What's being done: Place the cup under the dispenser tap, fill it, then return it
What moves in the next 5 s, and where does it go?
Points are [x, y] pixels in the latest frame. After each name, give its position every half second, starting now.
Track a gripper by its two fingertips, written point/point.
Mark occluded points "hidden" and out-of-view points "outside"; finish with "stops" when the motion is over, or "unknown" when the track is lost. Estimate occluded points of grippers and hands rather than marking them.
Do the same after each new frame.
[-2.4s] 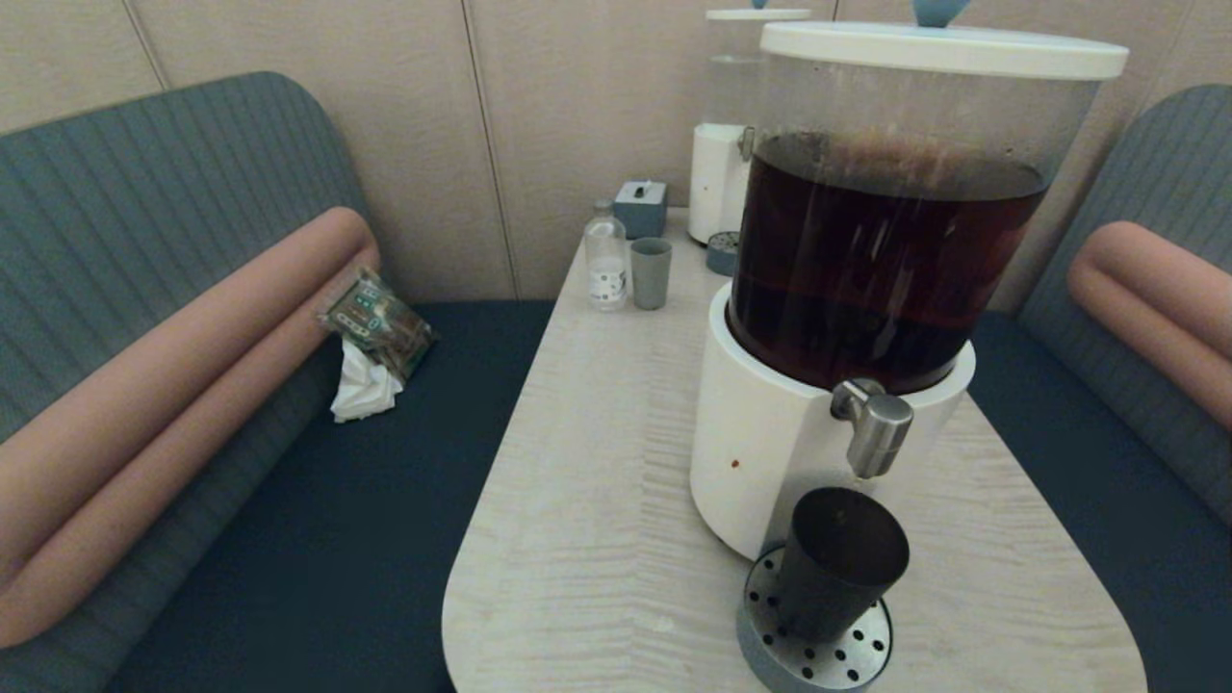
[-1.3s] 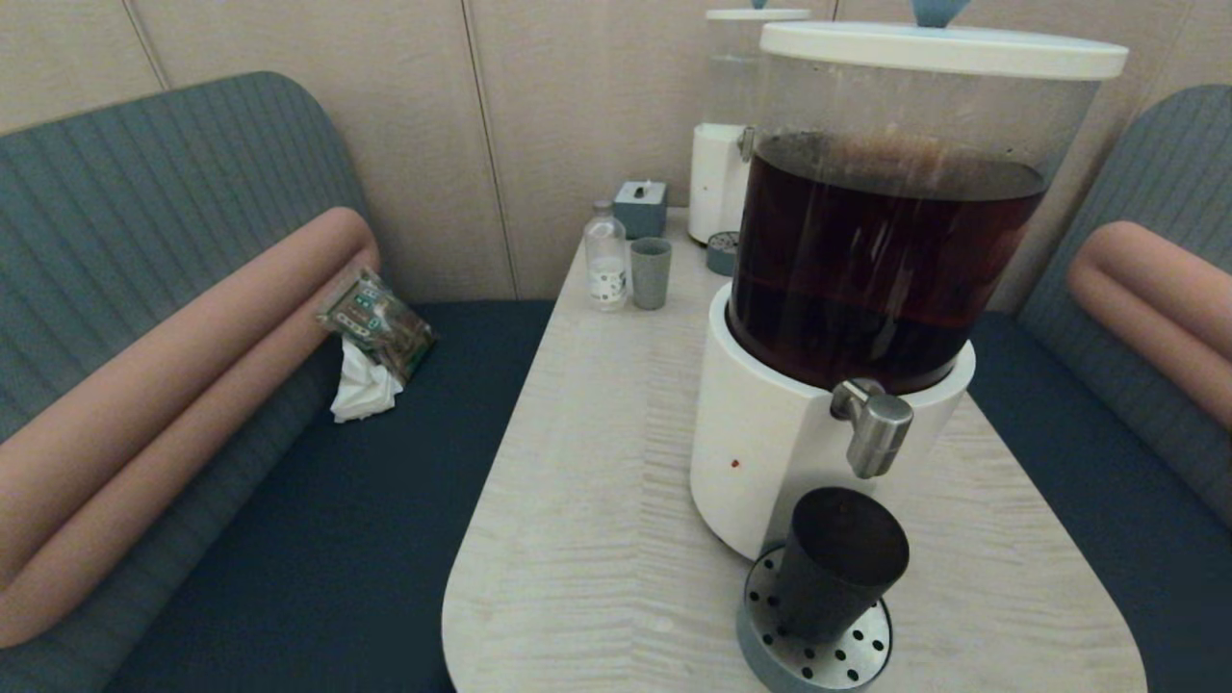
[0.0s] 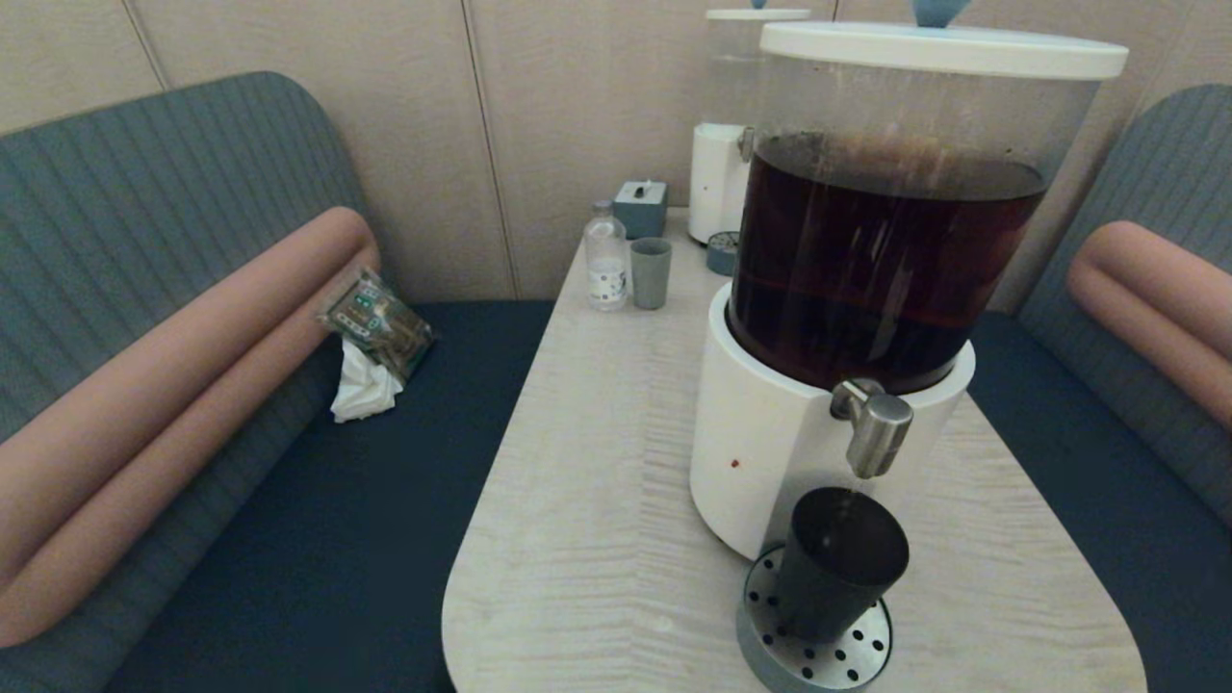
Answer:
robot's left gripper: outside outside [237, 303]/[239, 303] [483, 347]/[484, 348] [601, 366]/[602, 367] [724, 380]/[726, 382] [785, 402]/[786, 405] [818, 404]/[820, 406] [827, 410]/[828, 413] [847, 406]/[849, 409] [868, 401]/[870, 404]

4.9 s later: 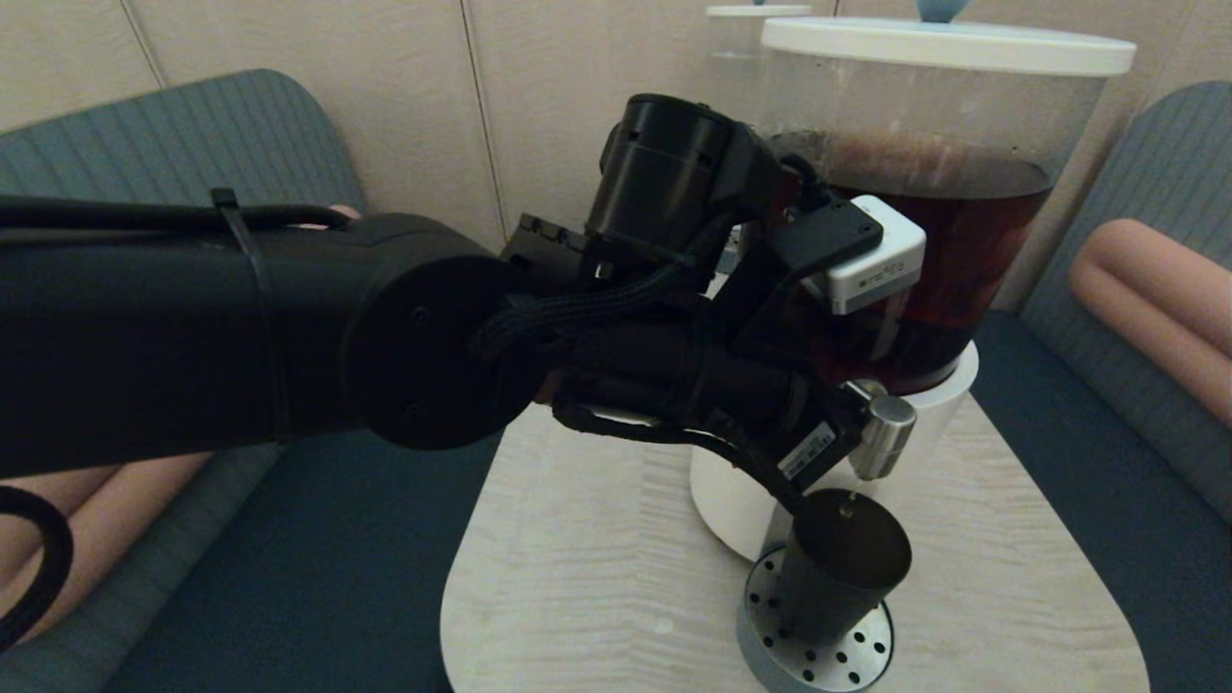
robot's left gripper: [861, 402]/[863, 404] [879, 396]/[881, 399] [887, 389]/[889, 391] [883, 394]/[885, 396] [835, 410]/[837, 412] [682, 446]/[684, 448] [620, 460]/[622, 461] [644, 480]/[646, 482] [655, 497]/[690, 533] [684, 516]/[738, 592] [714, 508]/[780, 594]

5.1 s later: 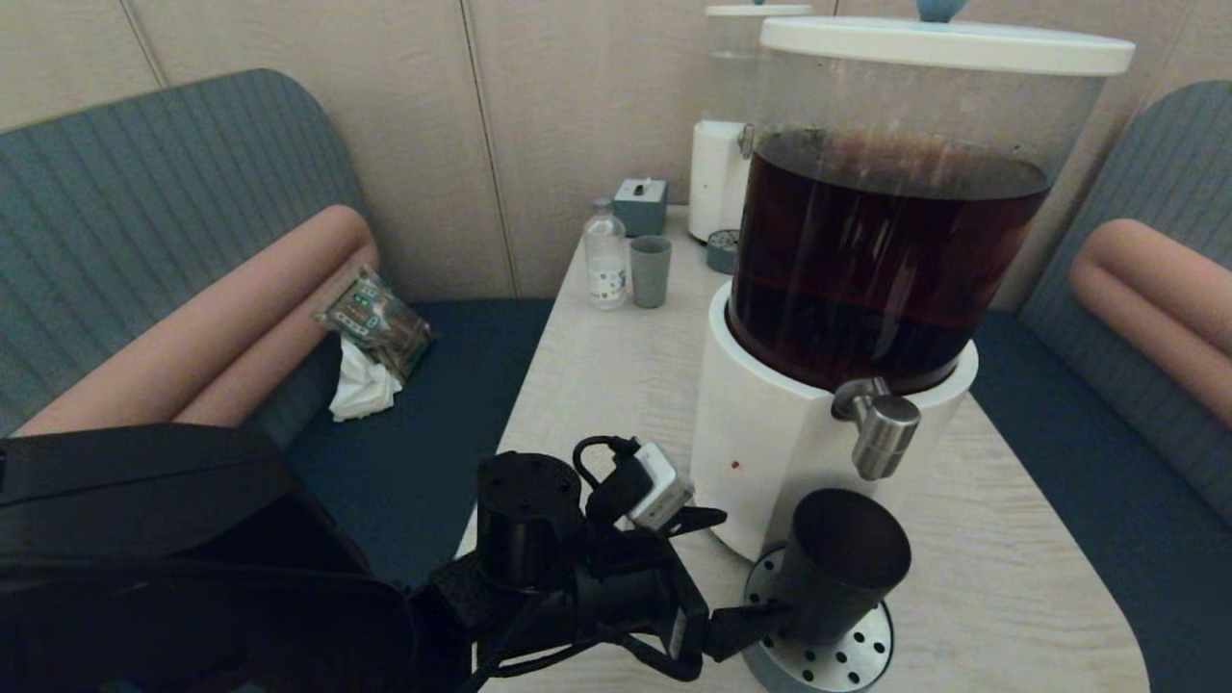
dark translucent cup: [841, 564] [842, 564] [847, 558] [847, 558] [847, 558] [846, 558] [844, 556] [841, 554] [834, 565] [785, 570] [669, 526]
robot's left gripper: [722, 510]/[790, 598] [741, 512]/[813, 604] [751, 504]/[824, 595] [765, 514]/[840, 612] [786, 507]/[864, 605] [799, 503]/[877, 598] [805, 506]/[882, 600] [817, 509]/[872, 575] [822, 524]/[869, 581] [791, 559]/[838, 624] [701, 530]/[752, 587]

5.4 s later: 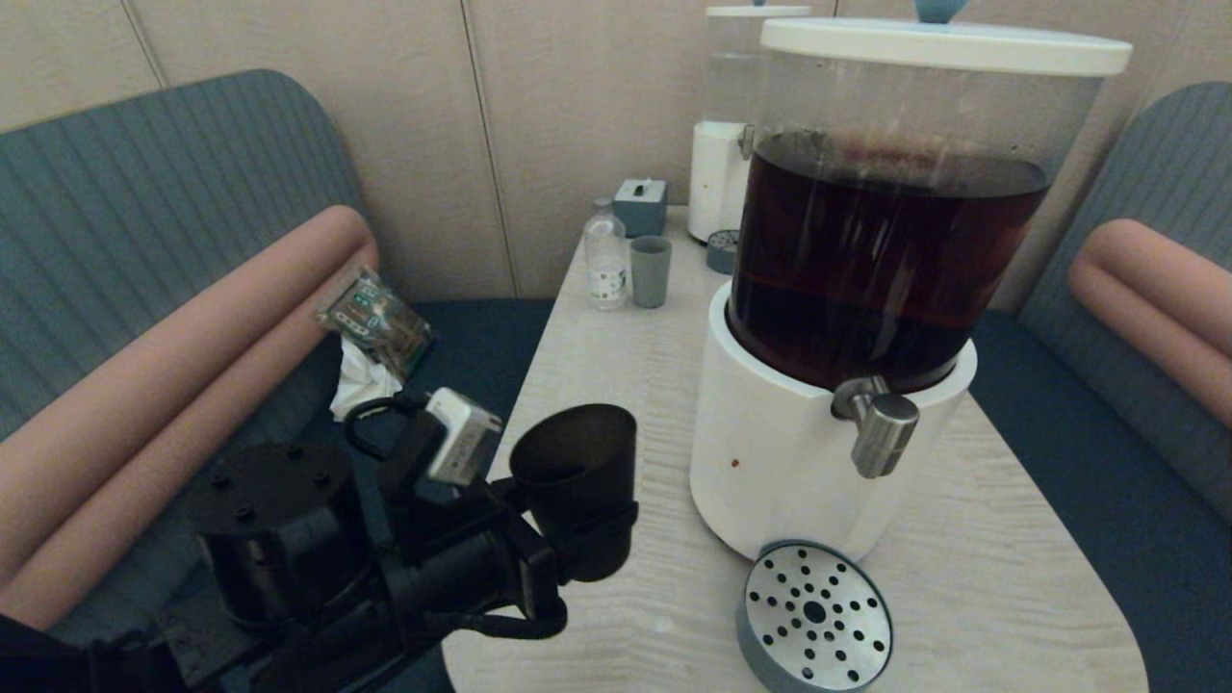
dark translucent cup: [576, 491] [542, 407] [562, 409] [572, 429] stops
robot's left gripper: [580, 465]/[628, 500] [529, 384]/[571, 402] [563, 393]/[600, 408] [571, 423]/[606, 437] [571, 431]/[606, 446] [571, 432]/[606, 446] [565, 431]/[614, 450] [556, 430]/[614, 453] [525, 453]/[590, 483] [481, 426]/[553, 465] [435, 420]/[451, 430]

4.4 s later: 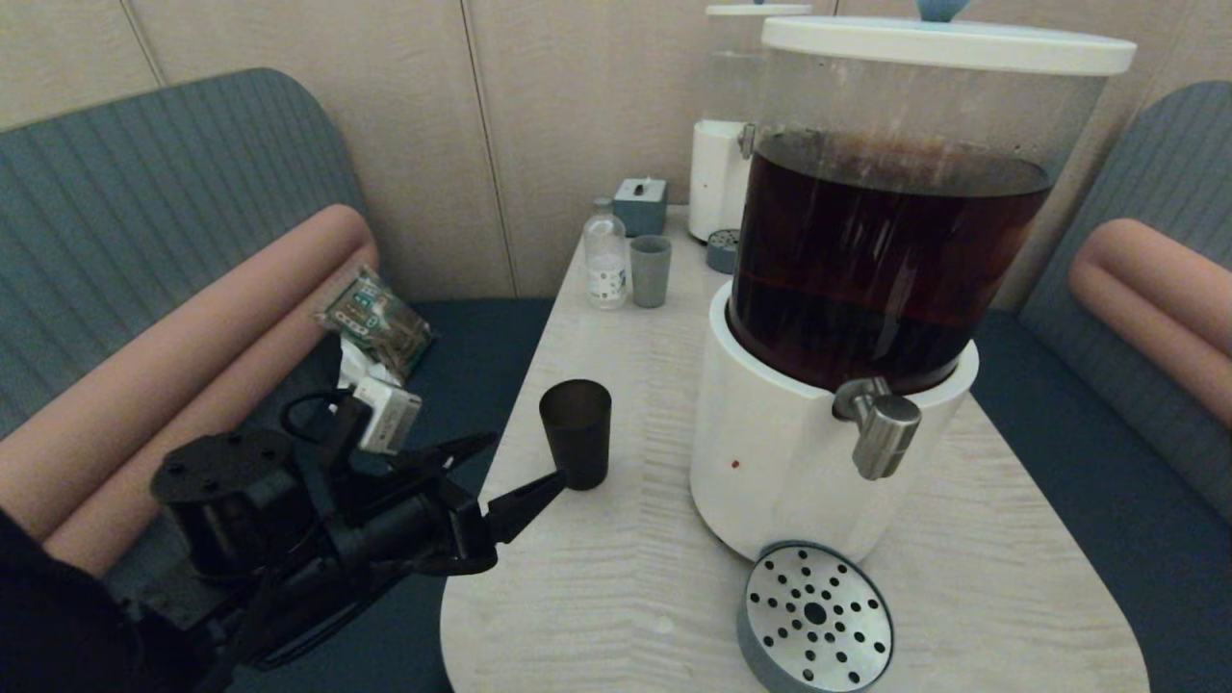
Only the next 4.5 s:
robot's left gripper: [492, 432]/[563, 469] [443, 420]/[481, 443] [281, 396]/[283, 397] outside outside outside outside stops

